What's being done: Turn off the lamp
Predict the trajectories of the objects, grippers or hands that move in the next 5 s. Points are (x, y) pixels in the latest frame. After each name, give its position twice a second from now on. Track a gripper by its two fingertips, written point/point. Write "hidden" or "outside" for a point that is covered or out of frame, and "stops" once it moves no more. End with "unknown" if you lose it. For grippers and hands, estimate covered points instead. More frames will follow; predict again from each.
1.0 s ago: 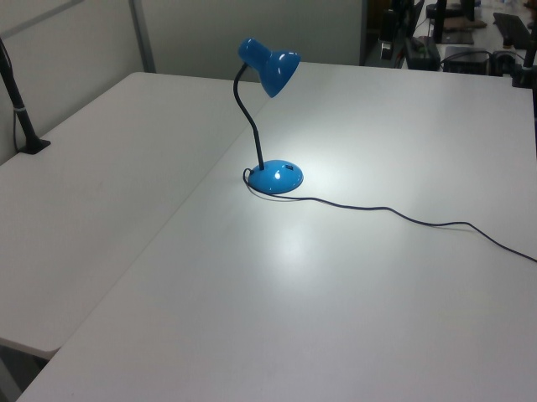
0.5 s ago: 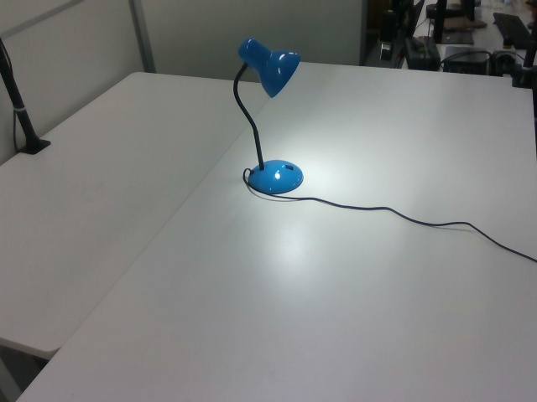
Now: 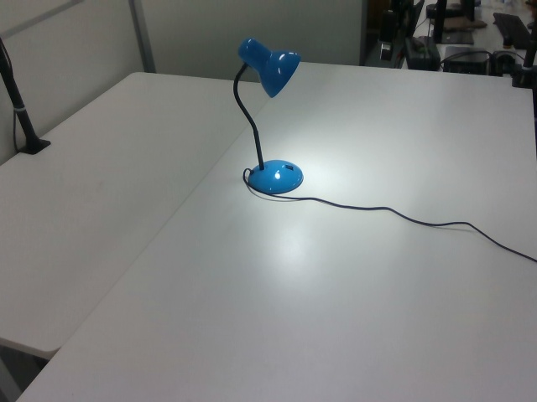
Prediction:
gripper: (398, 44)/(386, 59) (398, 44)/(386, 59) (398, 44)/(386, 59) (396, 47)/(387, 63) (383, 75)/(383, 78) (358, 102)/(358, 102) (327, 130)/(327, 130) (313, 146)/(313, 146) (308, 157)/(308, 157) (303, 158)/(303, 158) (298, 161)/(298, 161)

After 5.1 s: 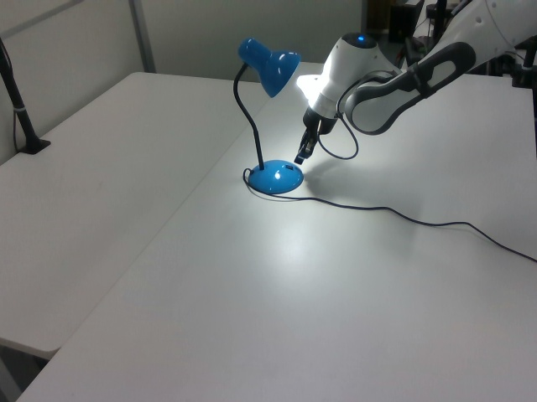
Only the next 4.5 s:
gripper: (298, 162)/(298, 162) (297, 162)/(297, 163) (293, 164)/(293, 165) (293, 167)/(293, 167) (292, 166)/(292, 166) (311, 164)/(311, 164) (352, 140)/(350, 150) (383, 85)/(380, 105) (398, 64)/(392, 81) unknown

